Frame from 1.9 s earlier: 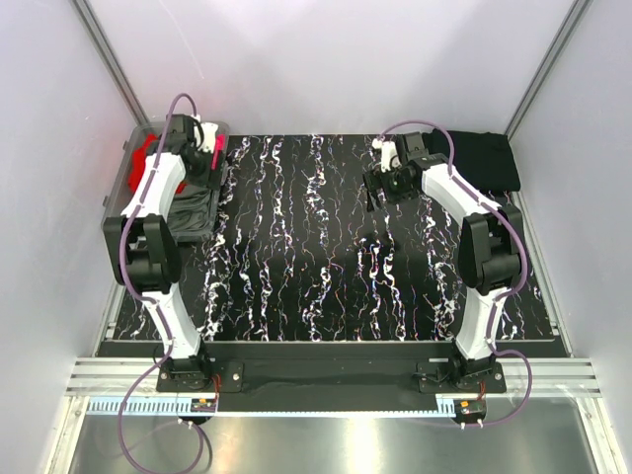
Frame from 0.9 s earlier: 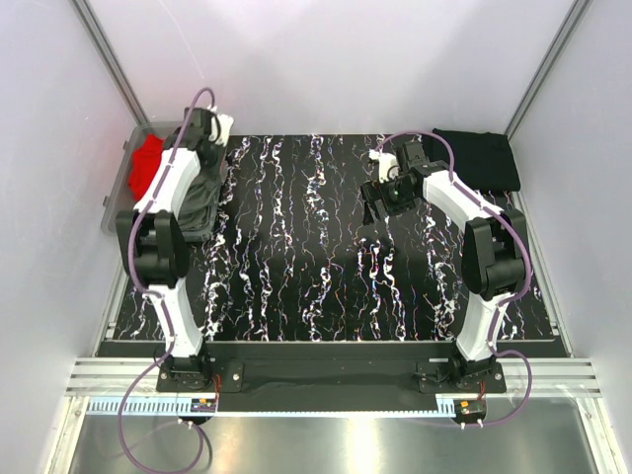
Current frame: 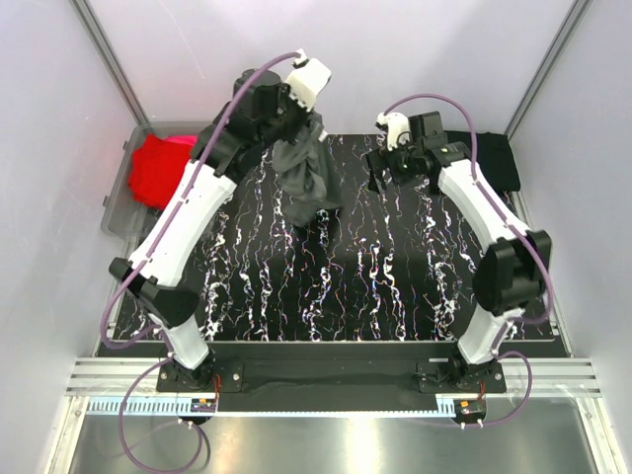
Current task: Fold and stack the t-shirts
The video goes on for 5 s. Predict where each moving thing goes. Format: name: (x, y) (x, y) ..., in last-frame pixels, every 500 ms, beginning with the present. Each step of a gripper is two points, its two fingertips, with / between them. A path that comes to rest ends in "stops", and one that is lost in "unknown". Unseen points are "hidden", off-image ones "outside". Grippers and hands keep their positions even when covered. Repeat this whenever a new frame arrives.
gray t-shirt: (307, 174) (324, 217) (325, 227) (326, 227) (327, 225) (328, 224) (327, 203) (339, 213) (351, 221) stops
robot's left gripper: (295, 114)/(298, 117) (251, 143)/(277, 153) (224, 179)/(251, 189) (215, 201)/(241, 211) (210, 203)/(236, 211) (209, 202)/(235, 210) (211, 192)/(235, 201) (246, 179)/(267, 190) (295, 170)/(308, 177) (322, 196)/(330, 202) (321, 200)/(321, 200)
robot's right gripper: (371, 188)/(396, 172) (374, 228)/(381, 201) (334, 234)/(329, 213) (312, 219)/(306, 197) (311, 226)/(307, 218) (308, 208)/(308, 208) (309, 110)/(309, 110) (352, 101)/(352, 101) (379, 197)/(379, 197) (392, 192)/(392, 192) (393, 193)/(393, 193)

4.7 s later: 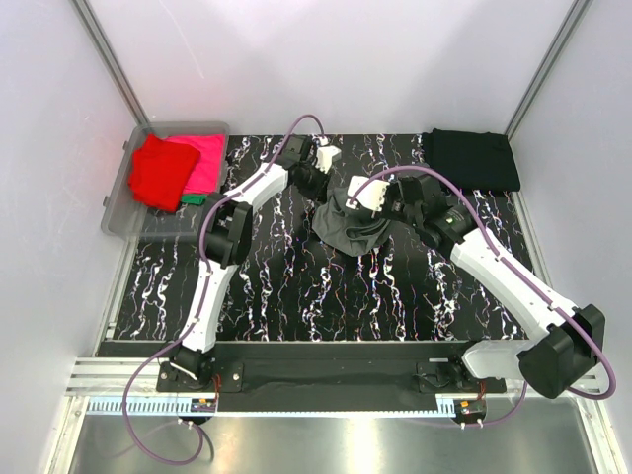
gray t-shirt: (351, 221) (345, 221) (342, 239) (340, 244) stops
robot's left gripper: (324, 198)/(326, 199) (306, 197)/(306, 197) (282, 236)/(282, 236) (272, 185)/(281, 191) (268, 191)/(277, 197) stops
robot's right gripper: (392, 193)/(392, 193) (400, 192)/(400, 192) (424, 207)/(425, 206) (395, 195)/(405, 179) (355, 242)/(357, 226) (347, 233)/(350, 221) (343, 234)/(345, 224) (345, 237)/(345, 236) (346, 220)/(346, 220) (351, 224)/(353, 214) (351, 236)/(352, 226)

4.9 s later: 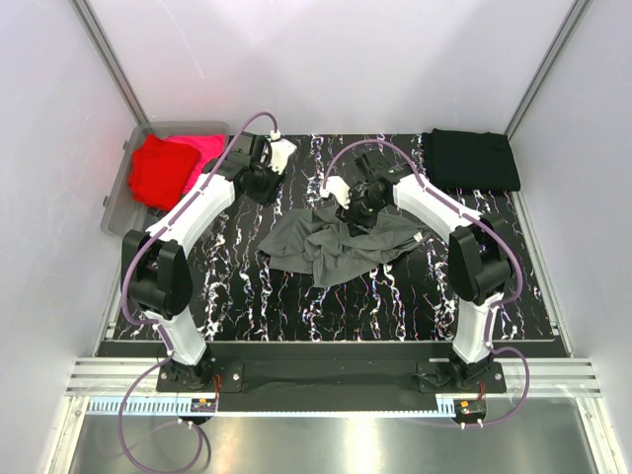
robot's right gripper: (351, 236)/(353, 226) (350, 243)/(351, 233) (348, 234)/(348, 234) (354, 194)/(357, 185) (343, 230)/(345, 223) (334, 238)/(336, 230) (337, 236)/(339, 228) (341, 234)/(344, 226) (346, 235)/(348, 226) (355, 239)/(353, 229) (348, 229)/(347, 219)

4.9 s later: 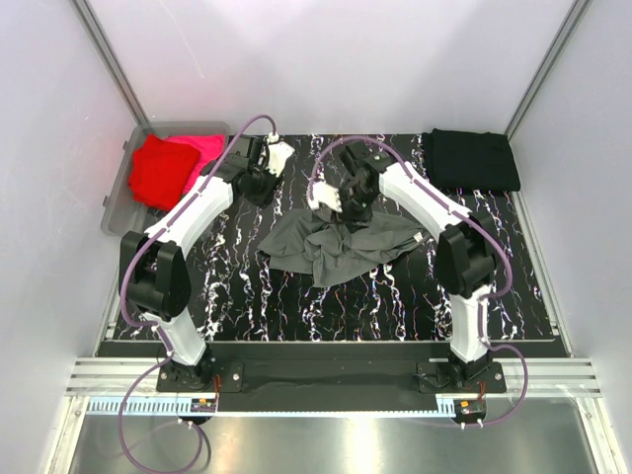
gray t-shirt: (340, 244) (340, 244) (340, 244) (341, 243) (347, 235) (349, 227) (350, 228) (350, 228) (350, 228) (350, 227) (351, 213)
robot's left gripper: (261, 196)/(270, 202) (261, 196)/(270, 202) (263, 199)/(271, 205) (263, 202)/(271, 208) (263, 207)/(271, 213) (270, 233)/(276, 239) (265, 243)/(270, 252) (260, 236)/(264, 247) (263, 251)/(267, 261) (267, 254)/(267, 254) (253, 171)/(253, 171)
robot's right gripper: (350, 232)/(348, 222) (341, 225)/(347, 217) (345, 241)/(351, 232) (349, 236)/(349, 235) (370, 183)/(370, 183) (392, 142)/(392, 142) (390, 145)/(390, 145) (389, 148)/(389, 148) (389, 149)/(389, 149) (391, 149)/(391, 149) (435, 125)/(435, 125)

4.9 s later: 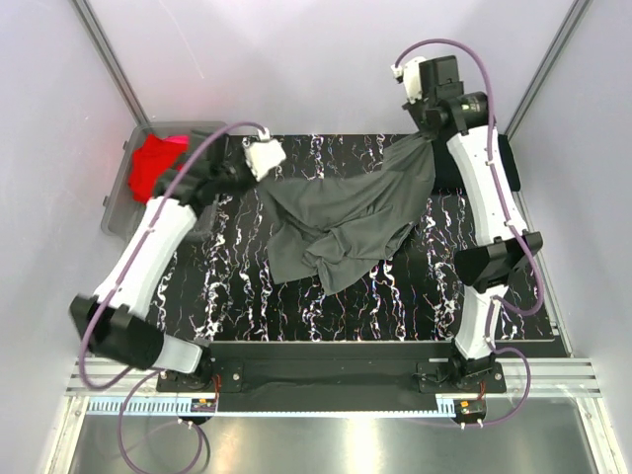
gray t-shirt: (350, 217) (362, 188) (362, 194) (368, 239) (357, 290) (349, 247) (348, 229) (347, 224) (346, 230) (346, 234) (346, 238)
robot's left gripper: (256, 183)/(256, 183) (240, 135)/(240, 135) (199, 133)/(199, 133) (165, 152)/(165, 152) (245, 193)/(245, 193) (258, 180)/(258, 180) (259, 160)/(259, 160) (256, 155)/(256, 155) (259, 171)/(259, 171) (258, 172)/(258, 172) (253, 182)/(253, 182)
robot's right gripper: (431, 127)/(431, 127) (482, 93)/(482, 93) (548, 119)/(548, 119) (611, 127)/(611, 127) (453, 154)/(453, 154) (420, 129)/(420, 129) (412, 118)/(412, 118) (411, 122)/(411, 122) (420, 161)/(420, 161) (416, 168)/(416, 168) (422, 182)/(422, 182)

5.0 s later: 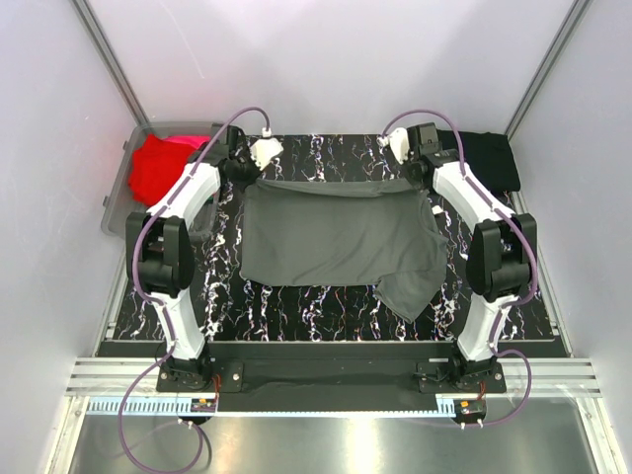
robot's left gripper: (253, 182)/(253, 182) (252, 197)/(252, 197) (250, 211)/(250, 211) (244, 222)/(247, 227) (251, 174)/(257, 180) (262, 198)/(262, 198) (267, 198)/(267, 198) (266, 200)/(266, 200) stops
robot's right gripper: (422, 182)/(422, 182) (426, 195)/(426, 195) (426, 207)/(426, 207) (421, 236)/(430, 227) (403, 198)/(415, 187) (400, 197)/(407, 191) (403, 200)/(407, 197) (413, 198)/(413, 198) (429, 205)/(429, 205) (434, 194)/(434, 194) (434, 189)/(443, 185)

